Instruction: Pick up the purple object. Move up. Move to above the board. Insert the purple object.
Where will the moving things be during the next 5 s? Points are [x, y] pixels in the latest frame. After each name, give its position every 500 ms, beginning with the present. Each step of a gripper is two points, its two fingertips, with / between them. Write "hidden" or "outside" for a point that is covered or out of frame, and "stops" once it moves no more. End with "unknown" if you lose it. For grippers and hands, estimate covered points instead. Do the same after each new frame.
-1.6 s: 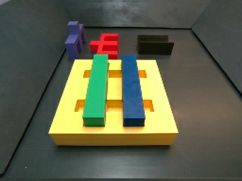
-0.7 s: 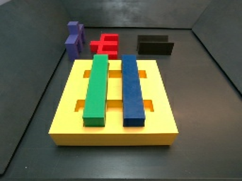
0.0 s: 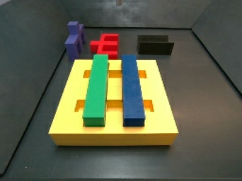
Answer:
purple three-pronged block: [75, 40] [75, 40] [75, 40] [75, 40] [75, 40] [75, 40] [75, 40] [75, 40] [75, 39] [75, 38] [75, 31]
robot gripper: [119, 5]/[115, 0] [111, 13]/[107, 5] [102, 20]/[99, 10] [86, 27]/[88, 16] [75, 32]/[81, 20] [70, 36]/[77, 23] [70, 37]/[76, 25] [72, 34]/[75, 27] [72, 32]/[75, 26] [73, 31]/[75, 25] [72, 24]/[75, 18]

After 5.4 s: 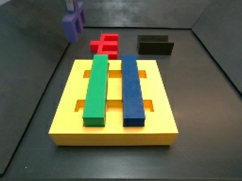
purple three-pronged block: [73, 19] [60, 0] [85, 0] [97, 0] [109, 0] [119, 0] [118, 1] [118, 2] [120, 52] [115, 71] [112, 80]
robot gripper: [70, 11]/[73, 5] outside outside outside outside outside outside outside [134, 39]/[107, 40] [128, 62]/[103, 63] [124, 73]/[100, 74]

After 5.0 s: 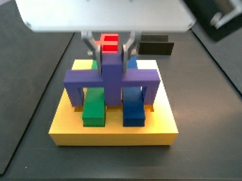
purple three-pronged block: [112, 80] [113, 88] [115, 90] [116, 89] [118, 84] [117, 84] [116, 84] [115, 85] [116, 84] [116, 83] [114, 84]
robot gripper: [124, 73]/[100, 74] [125, 82]/[101, 83] [127, 86]/[103, 87] [129, 85]/[105, 86] [131, 79]/[107, 80] [131, 79]/[107, 78] [129, 78]/[105, 78] [128, 80]/[104, 80] [130, 79]/[105, 78] [129, 77]/[105, 77] [128, 79]/[103, 78]

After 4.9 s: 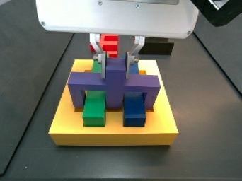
purple three-pronged block: [114, 84] [115, 86] [116, 88] [117, 89] [117, 90] [118, 88] [118, 87] [118, 86] [116, 87] [114, 88] [113, 89]
robot gripper: [127, 79]/[103, 78] [129, 81]/[104, 80] [130, 83]/[106, 83] [131, 85]/[106, 85] [131, 86]/[106, 86] [132, 84]/[107, 84] [133, 82]/[108, 82] [132, 80]/[108, 81] [130, 81]/[106, 81] [126, 83]/[102, 84] [124, 84]/[100, 85]

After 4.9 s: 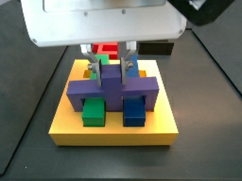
purple three-pronged block: [113, 89] [113, 87] [113, 84] [114, 82] [115, 82] [116, 80] [116, 79] [116, 77] [117, 76] [116, 72] [116, 66]
robot gripper: [124, 84]/[100, 86] [125, 82]/[100, 83] [126, 79]/[101, 80] [127, 77]/[102, 78] [129, 76]/[104, 77] [130, 75]/[105, 75] [132, 74]/[105, 73] [132, 73]/[105, 72] [132, 71]/[106, 71] [132, 65]/[104, 65] [132, 58]/[102, 57]

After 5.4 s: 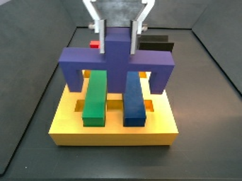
purple three-pronged block: [117, 62] [116, 68] [116, 68] [113, 68] [112, 69] [113, 71] [115, 73] [115, 76] [114, 79] [114, 82] [114, 86]
robot gripper: [133, 54]/[102, 53] [132, 61]/[103, 60] [131, 61]/[104, 60] [127, 62]/[101, 61] [127, 63]/[101, 62] [128, 64]/[102, 64] [130, 66]/[104, 66] [129, 70]/[104, 70] [129, 74]/[104, 73] [128, 78]/[104, 77] [128, 82]/[104, 81]

